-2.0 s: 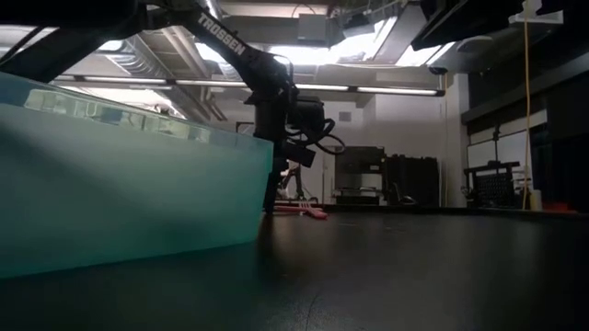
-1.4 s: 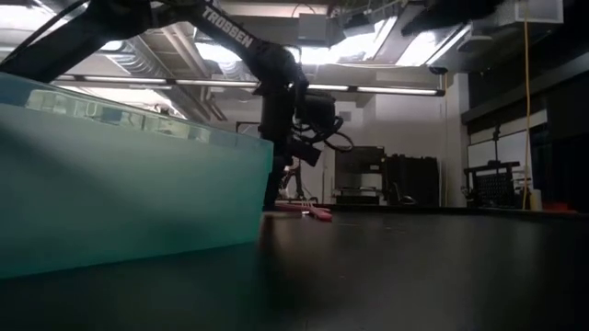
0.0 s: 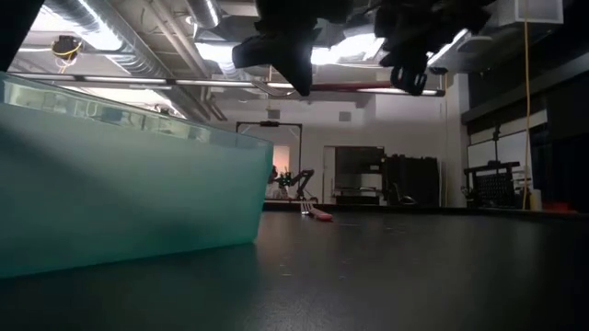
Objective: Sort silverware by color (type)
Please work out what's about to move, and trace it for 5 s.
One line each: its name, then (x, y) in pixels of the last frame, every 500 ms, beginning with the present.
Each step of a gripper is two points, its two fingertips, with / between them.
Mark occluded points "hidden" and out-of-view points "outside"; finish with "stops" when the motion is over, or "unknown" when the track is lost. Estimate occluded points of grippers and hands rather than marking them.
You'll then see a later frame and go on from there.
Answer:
red-handled fork: (329, 87) (337, 84) (342, 81) (343, 76) (347, 73) (348, 70) (349, 71) (350, 72) (363, 75) (366, 80) (366, 82)
left gripper: (305, 97)/(307, 93) (313, 95)/(316, 91) (318, 93)/(320, 89) (319, 87)/(322, 84) (323, 85)/(325, 81) (323, 82)/(326, 79) (323, 84)/(326, 80) (325, 86)/(327, 82) (333, 81)/(336, 77) stops
right gripper: (410, 90)/(383, 63) (379, 97)/(347, 71) (366, 89)/(335, 65) (361, 88)/(340, 67) (359, 86)/(337, 65) (364, 89)/(347, 63) (366, 91)/(353, 60) (366, 92)/(353, 60) (374, 97)/(362, 66) (375, 98)/(362, 75) (374, 99)/(361, 81)

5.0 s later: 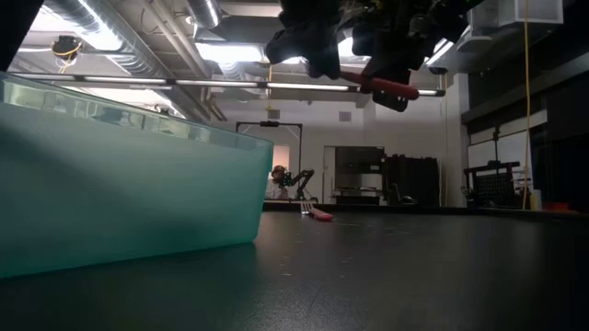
red-handled fork: (366, 82) (362, 82) (355, 87) (342, 104) (407, 205) (416, 219) stops
left gripper: (334, 80)/(337, 76) (330, 71)/(335, 67) (327, 67)/(330, 64) (289, 76)/(293, 70) (296, 123)/(303, 120) (387, 118)/(400, 109) (391, 149)/(408, 138) (391, 184)/(405, 176) (392, 196)/(403, 187) (388, 198)/(401, 188) (389, 213)/(402, 205)
right gripper: (374, 99)/(361, 81) (369, 95)/(353, 81) (354, 90)/(341, 82) (354, 93)/(340, 86) (358, 90)/(349, 86) (407, 61)/(394, 51) (412, 55)/(403, 48) (411, 60)/(405, 55) stops

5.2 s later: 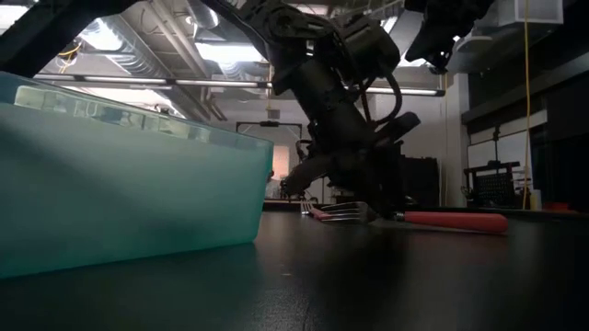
red-handled fork: (416, 219) (415, 219) (416, 220) (420, 221) (422, 189) (365, 87) hidden hidden hidden hidden hidden
left gripper: (389, 219)/(403, 211) (382, 222)/(398, 213) (383, 227)/(394, 217) (387, 226)/(394, 221) (393, 205)/(401, 200) (361, 107)/(364, 99) outside outside outside outside outside
right gripper: (411, 61)/(406, 57) (411, 61)/(406, 57) (411, 61)/(406, 57) (411, 61)/(406, 57) (411, 61)/(406, 57) (411, 61)/(406, 57) (410, 60)/(405, 57) (409, 60)/(404, 56) (407, 59)/(401, 55) (408, 58)/(402, 54) (426, 51)/(420, 46)

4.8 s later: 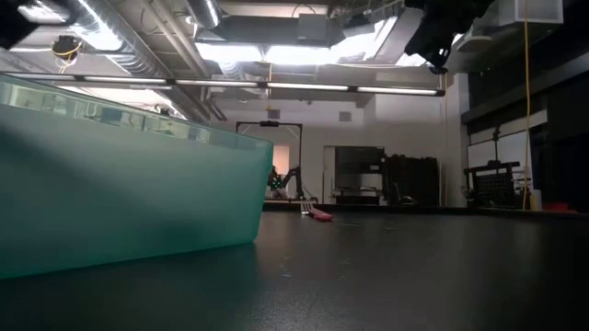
left gripper: outside outside (234, 55)/(253, 34) (312, 94)/(329, 83) (345, 146)/(358, 137) (341, 161)/(354, 153) (340, 169)/(354, 162) (335, 172)/(348, 166) (320, 186)/(333, 181) (313, 202)/(327, 197) (315, 208)/(327, 202)
right gripper: (410, 56)/(404, 52) (450, 42)/(444, 37) (474, 33)/(468, 28) (472, 38)/(465, 33) (469, 58)/(463, 53) (467, 86)/(461, 81) (466, 103)/(460, 97) stops

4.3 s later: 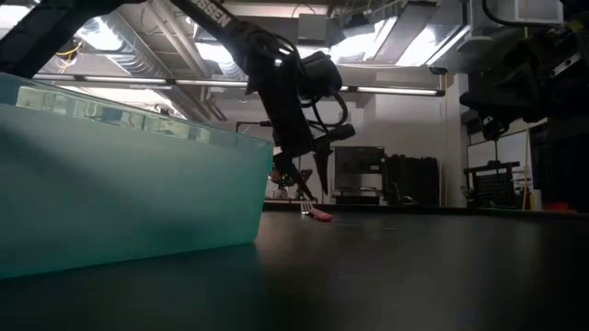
red-handled fork: (317, 212) (318, 213) (320, 213) (321, 213) (319, 213) (307, 213) (297, 213) (296, 213) stops
left gripper: (313, 200)/(327, 195) (314, 205)/(327, 200) (315, 211)/(327, 205) (317, 217)/(327, 211) (308, 217)/(320, 212) (296, 216)/(308, 212) (287, 216)/(299, 212) (285, 216)/(298, 212) (285, 216)/(298, 212) (286, 217)/(294, 213) (270, 207)/(276, 203)

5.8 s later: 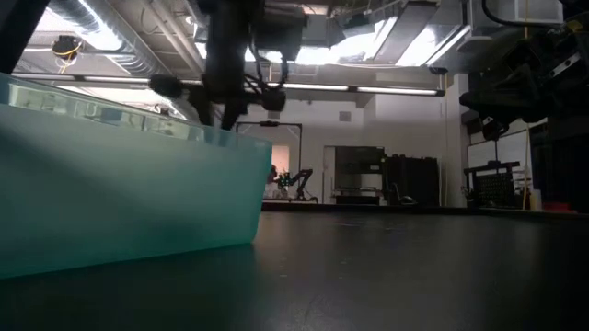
red-handled fork: hidden (141, 93) (88, 61) hidden hidden hidden hidden hidden hidden hidden hidden
left gripper: (213, 151)/(219, 148) (149, 102)/(156, 102) (110, 79)/(118, 79) outside outside outside outside outside outside outside outside

